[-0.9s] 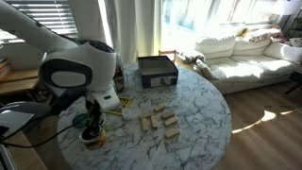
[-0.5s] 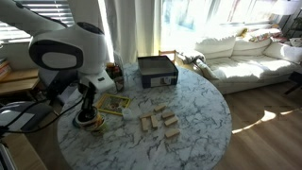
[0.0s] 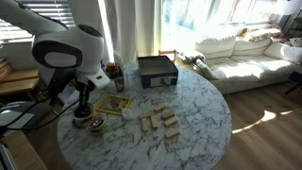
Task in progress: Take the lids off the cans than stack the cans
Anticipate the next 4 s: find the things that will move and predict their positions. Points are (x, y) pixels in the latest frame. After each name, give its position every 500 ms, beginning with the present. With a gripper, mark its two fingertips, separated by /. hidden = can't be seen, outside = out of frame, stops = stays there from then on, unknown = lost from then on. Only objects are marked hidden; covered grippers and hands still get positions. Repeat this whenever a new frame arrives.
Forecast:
open yellow can: (84, 116) (84, 117) (91, 117) (93, 119) stops
gripper: (83, 109)/(84, 107) (82, 111)/(82, 109) (88, 110)/(88, 109) (91, 113)/(91, 111) stops

